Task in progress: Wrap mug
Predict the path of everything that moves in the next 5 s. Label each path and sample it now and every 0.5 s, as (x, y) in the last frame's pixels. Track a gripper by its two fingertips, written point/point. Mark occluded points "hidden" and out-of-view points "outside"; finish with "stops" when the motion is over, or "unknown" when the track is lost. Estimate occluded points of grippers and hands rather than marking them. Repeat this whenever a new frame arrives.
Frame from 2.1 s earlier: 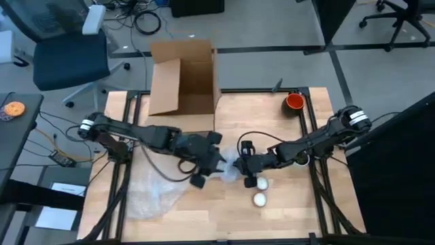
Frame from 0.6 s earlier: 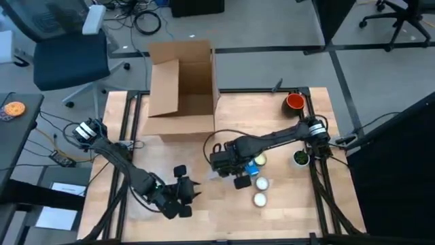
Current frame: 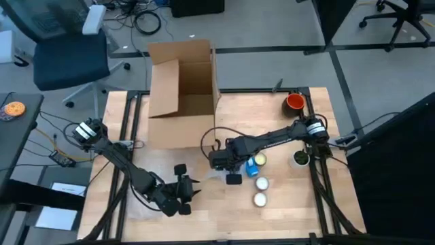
bubble-wrapped mug: (224, 167) (228, 166) (229, 165) (228, 164) (228, 164) (229, 162) (232, 160) (234, 159) stops
right gripper: (218, 161)/(219, 170) (222, 160)/(223, 169) (223, 159)/(224, 168) (221, 160)/(222, 169) (220, 159)/(221, 169) (220, 159)/(220, 168) (223, 156)/(223, 165) (226, 155)/(227, 165) stops

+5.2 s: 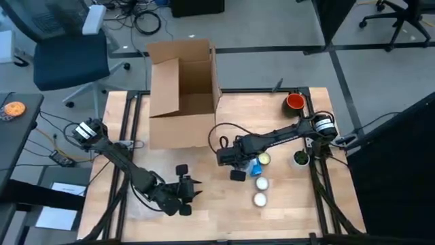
right gripper: (229, 154)/(230, 164) (229, 154)/(230, 163) (231, 155)/(231, 164) (231, 156)/(232, 165) (233, 155)/(234, 165) (235, 156)/(236, 165) (236, 156)/(237, 166) (235, 158)/(236, 167) (234, 159)/(235, 168) stops

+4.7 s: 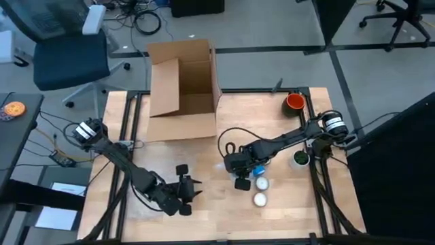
bubble-wrapped mug: (238, 165) (238, 166) (238, 167) (239, 166) (236, 168) (221, 178) (198, 127) (183, 88) (186, 80) (210, 88) (218, 98)
cardboard box: (184, 92) (184, 92) (184, 92) (184, 92) (184, 92) (184, 92) (184, 92) (184, 92) (184, 94) (197, 100) (214, 101)
left gripper: (202, 183)/(203, 191) (202, 183)/(203, 191) (202, 183)/(203, 191) (202, 183)/(203, 191) (202, 183)/(203, 191) (199, 182)/(200, 191) (194, 179)/(195, 187) (196, 173)/(198, 180) (200, 169)/(202, 177) (200, 171)/(201, 179) (199, 175)/(200, 183)
right gripper: (234, 161)/(235, 169) (235, 163)/(237, 170) (236, 166)/(238, 172) (236, 167)/(238, 171) (233, 168)/(234, 173) (221, 177)/(222, 182) (198, 135)/(198, 141) (180, 96)/(180, 103) (185, 85)/(185, 92) (210, 94)/(210, 100) (218, 101)/(217, 108)

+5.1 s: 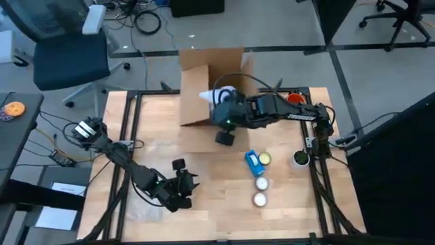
bubble-wrapped mug: (219, 99) (221, 75) hidden hidden hidden hidden (226, 117) (219, 115) (208, 111) (200, 110) (196, 114)
cardboard box: (217, 101) (213, 102) (215, 102) (216, 103) (217, 103) (217, 102) (216, 102) (208, 100) (194, 96) (184, 95) (180, 98)
left gripper: (198, 176)/(200, 184) (198, 175)/(199, 183) (197, 173)/(199, 181) (196, 171)/(198, 179) (196, 171)/(198, 178) (197, 171)/(199, 179) (198, 172)/(200, 180) (198, 173)/(200, 181) (198, 174)/(199, 182) (194, 175)/(196, 183) (185, 176)/(187, 183)
right gripper: (218, 103)/(217, 109) (219, 78)/(217, 84) (219, 93)/(217, 100) (218, 107)/(216, 115) (225, 112)/(223, 122) (242, 102)/(239, 114) (260, 93)/(255, 106) (258, 94)/(253, 107) (243, 101)/(237, 112) (241, 104)/(235, 114) (257, 101)/(252, 111)

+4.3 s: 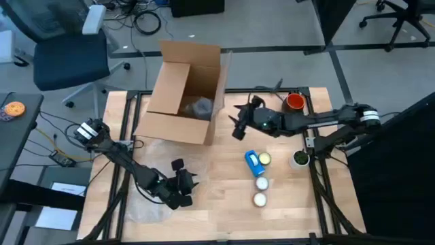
bubble-wrapped mug: (201, 109) (198, 113) (194, 116) (190, 120) stops
cardboard box: (186, 94) (181, 97) (177, 99) (173, 102) stops
black and red mug: (293, 105) (293, 105) (293, 105) (293, 105) (293, 105) (283, 113) (267, 126) (251, 139) (236, 148) (225, 158) (224, 167)
left gripper: (198, 175)/(199, 183) (189, 176)/(190, 183) (180, 177)/(181, 183) (171, 178)/(173, 183) (170, 180)/(172, 183) (173, 181)/(175, 183) (179, 182)/(180, 184) (183, 181)/(184, 183) (179, 177)/(179, 179) stops
right gripper: (234, 105)/(228, 116) (251, 103)/(245, 113) (267, 100)/(262, 109) (284, 97)/(279, 106) (288, 100)/(285, 105) (281, 110)/(279, 113) (266, 125)/(265, 129) (251, 140)/(251, 143) (237, 150)/(237, 153) (227, 160)/(227, 164) (227, 169)/(227, 172)

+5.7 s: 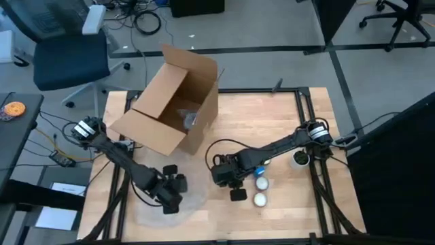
bubble wrap sheet: (171, 188) (170, 193) (170, 196) (171, 197) (173, 197) (174, 197) (174, 197) (175, 198) (175, 198) (177, 198) (180, 197)
left gripper: (184, 183)/(184, 185) (178, 192)/(178, 194) (174, 199)/(174, 201) (174, 202)/(174, 204) (180, 203)/(180, 206) (179, 199)/(179, 205) (178, 195)/(178, 203) (181, 196)/(182, 205) (187, 201)/(188, 210) (190, 200)/(190, 206) (192, 199)/(192, 202)
right gripper: (226, 171)/(226, 175) (222, 172)/(223, 176) (219, 174)/(221, 180) (218, 179)/(221, 188) (217, 184)/(218, 193) (218, 180)/(218, 190) (219, 177)/(218, 187) (218, 182)/(218, 192) (216, 193)/(219, 201) (218, 198)/(219, 203) (220, 202)/(221, 205)

